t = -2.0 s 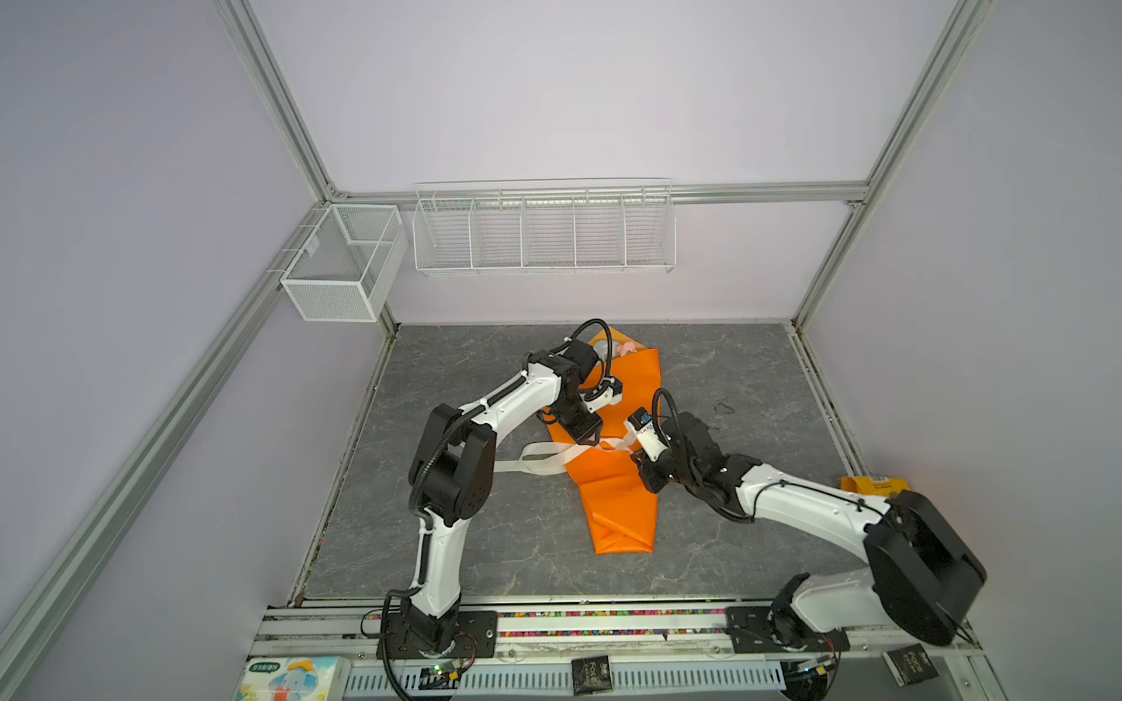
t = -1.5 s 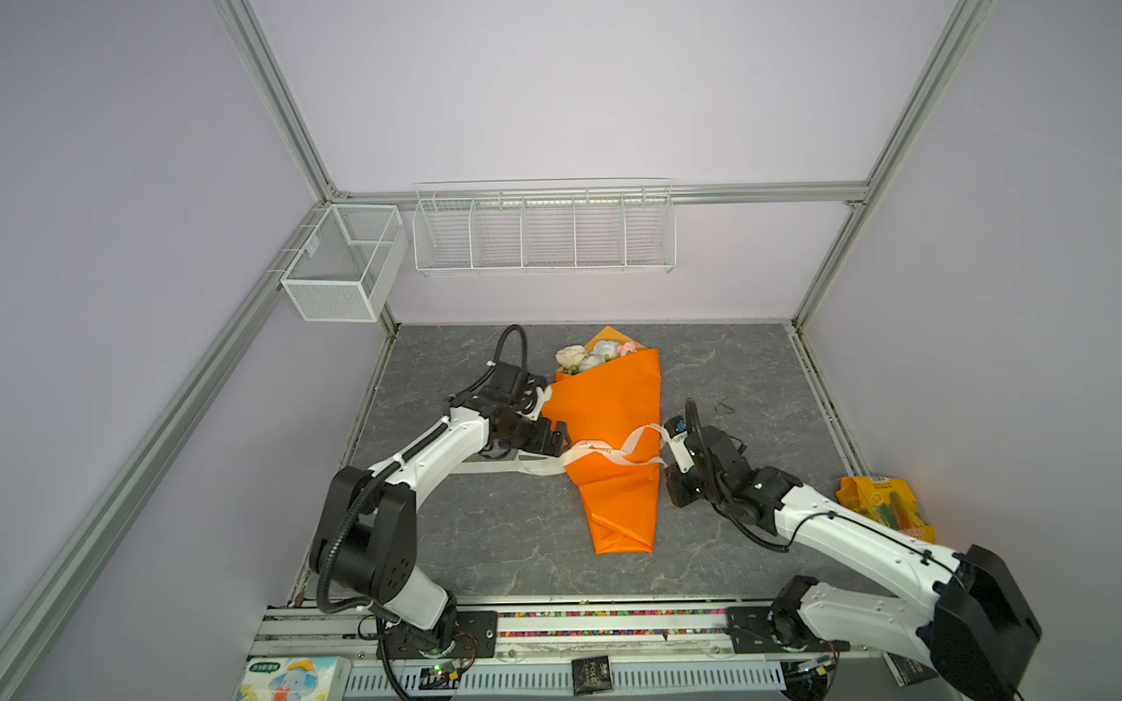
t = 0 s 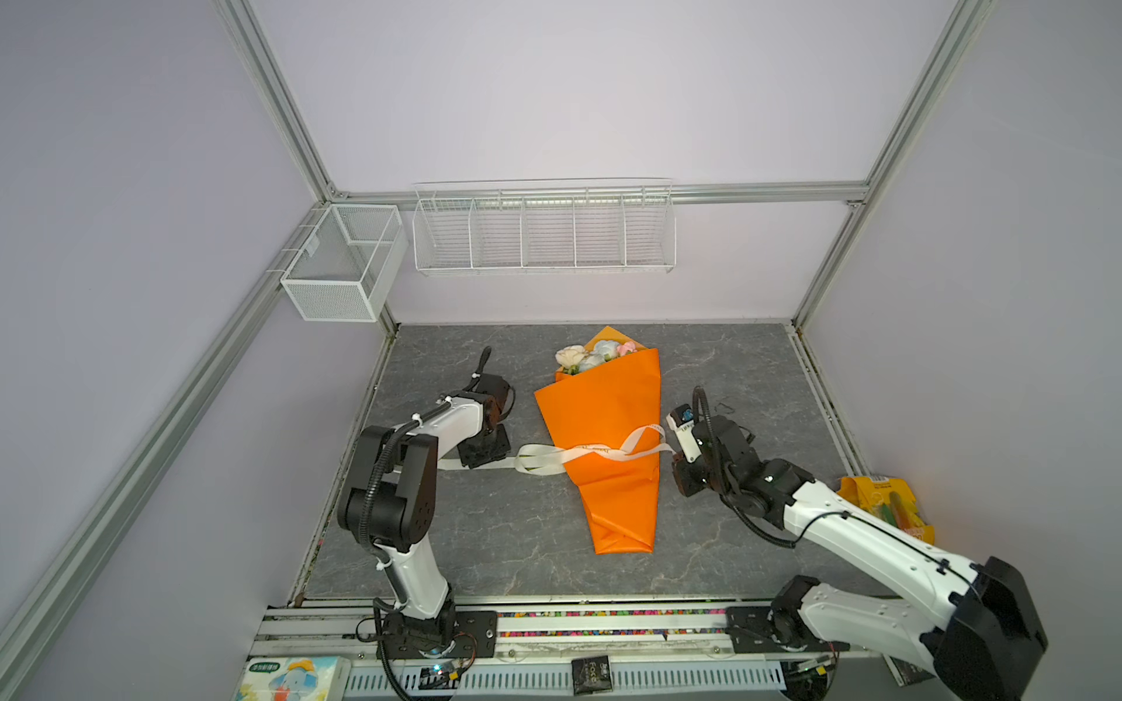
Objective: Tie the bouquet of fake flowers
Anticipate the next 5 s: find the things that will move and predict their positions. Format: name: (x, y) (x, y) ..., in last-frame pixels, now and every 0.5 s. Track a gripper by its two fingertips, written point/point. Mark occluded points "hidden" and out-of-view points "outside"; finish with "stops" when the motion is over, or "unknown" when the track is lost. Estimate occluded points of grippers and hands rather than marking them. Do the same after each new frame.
white ribbon: (568, 456) (573, 454) (596, 449) (596, 445) (612, 452) (605, 450) (601, 450) (606, 439) (606, 436) (599, 442) (589, 452)
left gripper: (463, 466)/(470, 468) (469, 469)/(474, 469) (470, 438)/(475, 436) (470, 438)/(475, 433) (479, 447)/(482, 442) (479, 433)/(482, 428) (482, 431)/(486, 426) (465, 435)/(468, 430) (443, 450)/(447, 444) (420, 465)/(424, 460) (394, 485)/(398, 478)
right gripper: (671, 456)/(675, 450) (679, 453)/(683, 447) (736, 429)/(740, 424) (787, 415)/(791, 410) (749, 428)/(752, 422) (715, 446)/(720, 442) (708, 452)/(713, 450) (730, 425)/(734, 420) (745, 412)/(748, 407) (757, 413)/(760, 408) (779, 416)/(782, 411)

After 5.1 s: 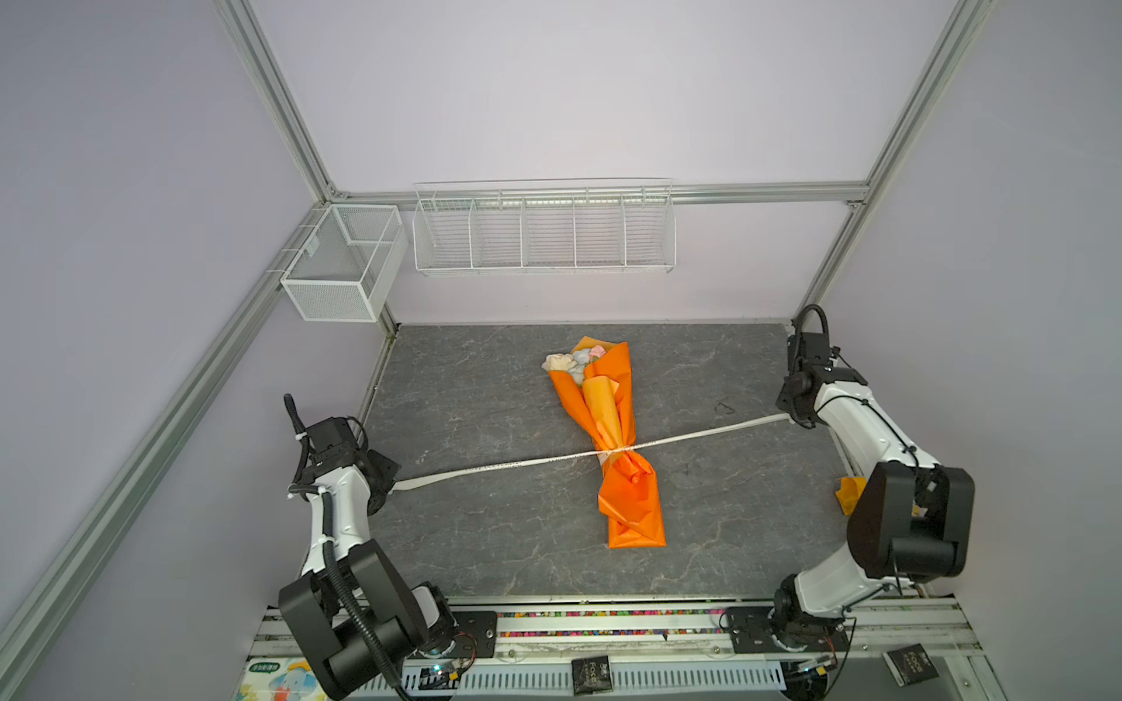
orange-wrapped flower bouquet: (610, 435) (642, 438) (642, 438) (642, 438) (642, 438) (642, 438) (641, 437) (635, 430) (629, 427) (625, 428) (618, 429)
white ribbon: (587, 454) (596, 466) (617, 463) (617, 463) (623, 462) (628, 461) (631, 460) (630, 456) (623, 453) (610, 455) (598, 456)
left gripper: (389, 489)/(393, 482) (366, 506)/(380, 475) (535, 452)/(543, 433) (619, 475)/(628, 459) (620, 474)/(628, 461) (620, 472)/(627, 463) (614, 468)/(619, 462) (588, 464)/(591, 459) (557, 460)/(561, 455) (549, 464)/(554, 453) (546, 462)/(553, 445)
right gripper: (784, 417)/(787, 412) (826, 433)/(829, 428) (782, 415)/(787, 412) (752, 412)/(761, 401) (713, 431)/(711, 416) (682, 445)/(674, 428) (688, 436)/(689, 431) (703, 435)/(704, 430) (698, 434)/(700, 429) (683, 438)/(684, 431) (653, 444)/(654, 435)

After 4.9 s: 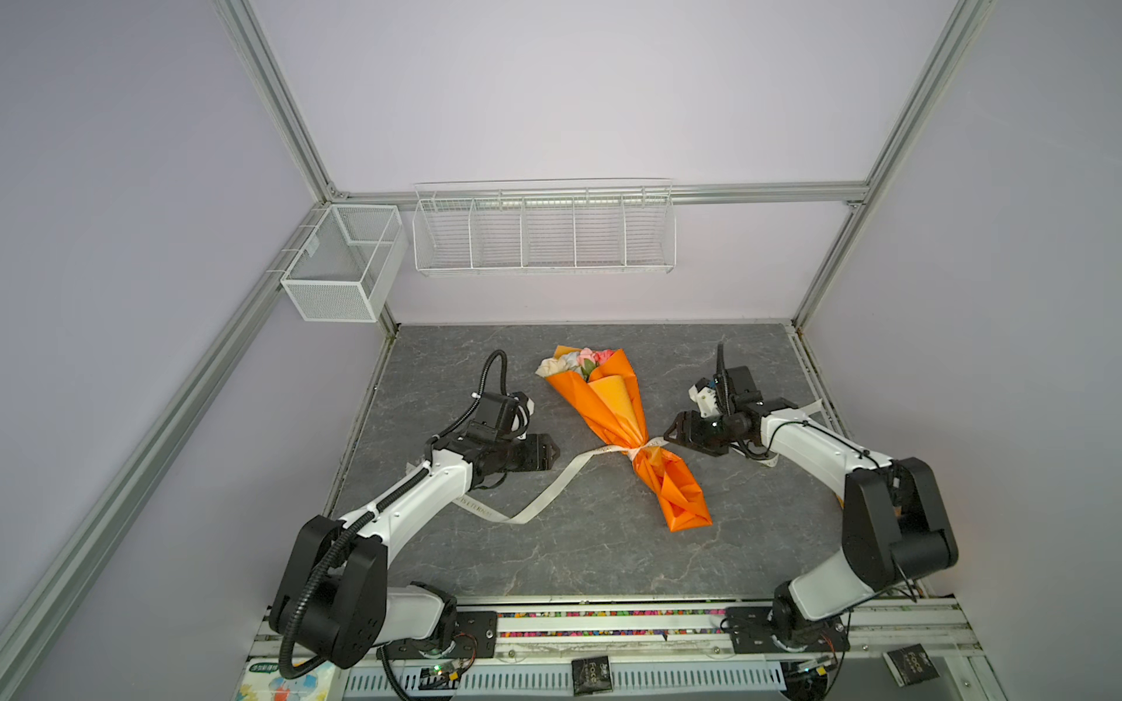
orange-wrapped flower bouquet: (624, 429) (600, 428) (589, 428) stops
left gripper: (550, 466)/(558, 449) (534, 449)/(540, 433) (526, 447)/(531, 433) (532, 454)/(540, 444) (540, 460)/(550, 451) (539, 466)/(548, 459) (538, 423)/(543, 417) (544, 405)/(548, 400) (551, 403)/(556, 398) (554, 409)/(559, 403) (550, 424)/(556, 417)
right gripper: (666, 442)/(666, 433) (618, 449)/(621, 441) (594, 426)/(594, 417) (599, 410)/(595, 400) (607, 419)/(604, 409) (609, 420)/(606, 410) (600, 408)/(596, 397) (587, 407)/(584, 397) (576, 413)/(572, 404) stops

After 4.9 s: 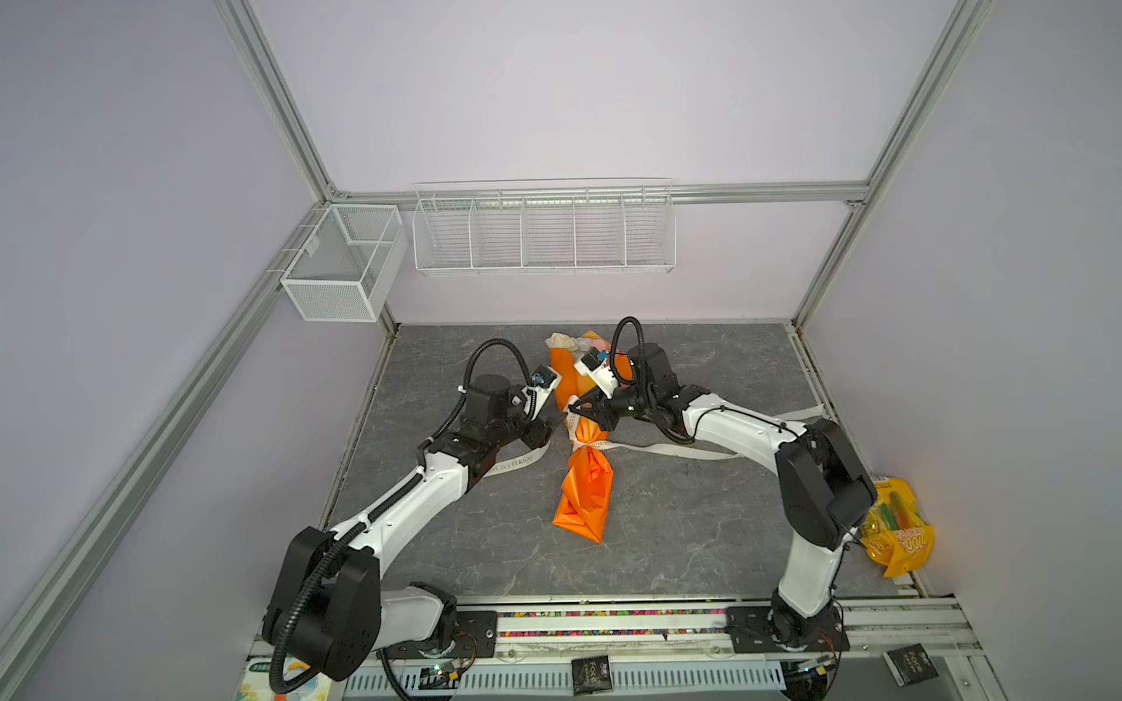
white ribbon: (601, 445) (601, 445) (601, 445) (601, 445) (598, 445) (594, 445) (589, 445) (576, 440) (571, 439) stops
right gripper: (573, 414)/(570, 407) (575, 414)/(571, 407) (579, 425)/(577, 417) (621, 427)/(618, 417) (658, 428)/(658, 421) (687, 431)/(691, 429) (717, 434)/(725, 438) (585, 369)/(584, 362) (556, 394)/(554, 387) (591, 426)/(588, 417) (563, 440)/(563, 428)

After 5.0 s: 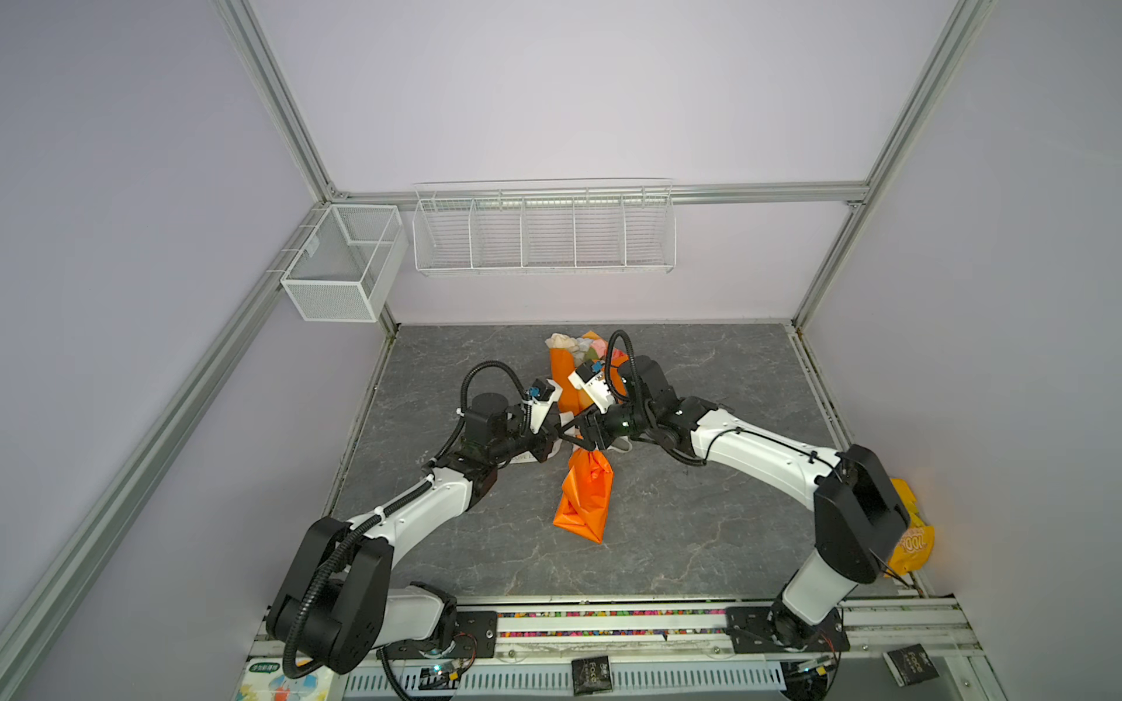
left gripper: (559, 426)/(564, 419) (559, 426)/(564, 419) (536, 421)/(540, 412) (521, 411)/(530, 403) (499, 427)/(510, 422) (508, 423)/(515, 422) (492, 439)/(497, 436) (476, 455)/(480, 450) (502, 445)/(506, 440) (587, 464)/(589, 459) (633, 477)/(635, 471)
right gripper: (563, 440)/(563, 428) (563, 433)/(563, 426) (566, 431)/(564, 424) (566, 431)/(564, 424) (566, 431)/(564, 424) (567, 430)/(565, 423) (569, 422)/(567, 415) (571, 414)/(569, 407) (572, 411)/(570, 404) stops

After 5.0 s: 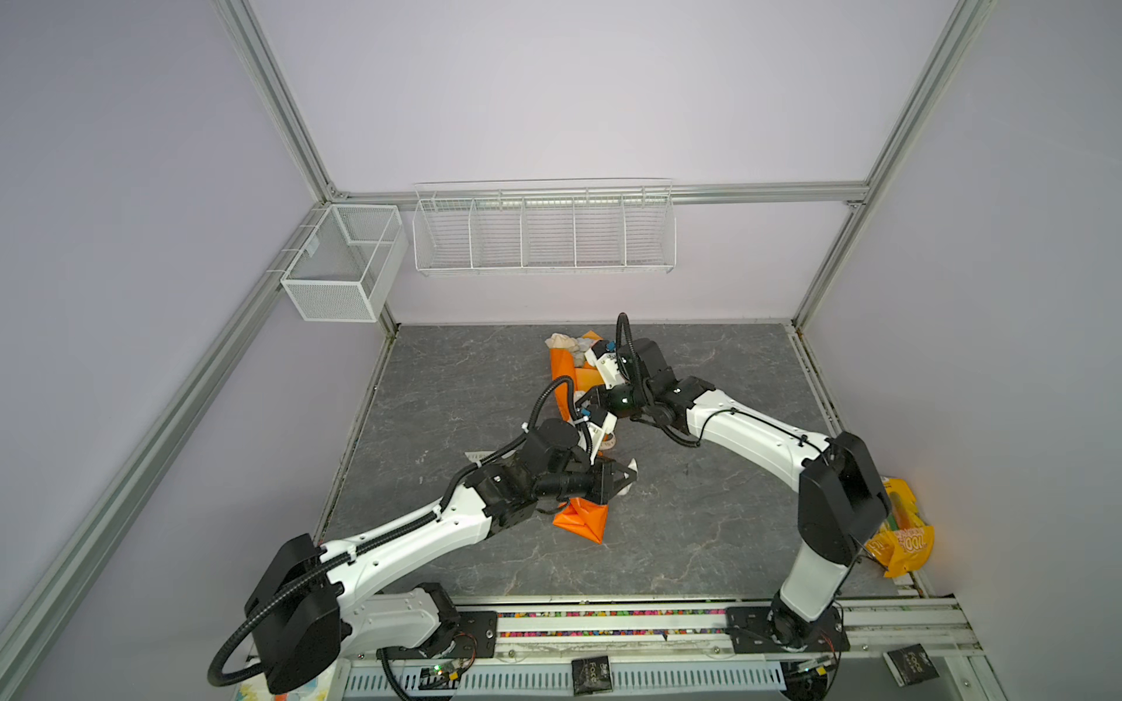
left gripper: (633, 477)/(635, 471) (650, 487)/(659, 473) (570, 453)/(579, 435) (578, 444)/(587, 430) (581, 441)/(589, 430) (573, 444)/(581, 431) (580, 430)/(587, 420) stops
right gripper: (580, 410)/(579, 403) (580, 410)/(579, 403) (579, 410)/(577, 403) (579, 410)/(577, 403) (578, 410)/(577, 403) (577, 410)/(575, 403) (578, 410)/(576, 403) (580, 413)/(578, 402) (594, 416)/(590, 404) (593, 471)/(592, 460) (591, 483)/(591, 474)

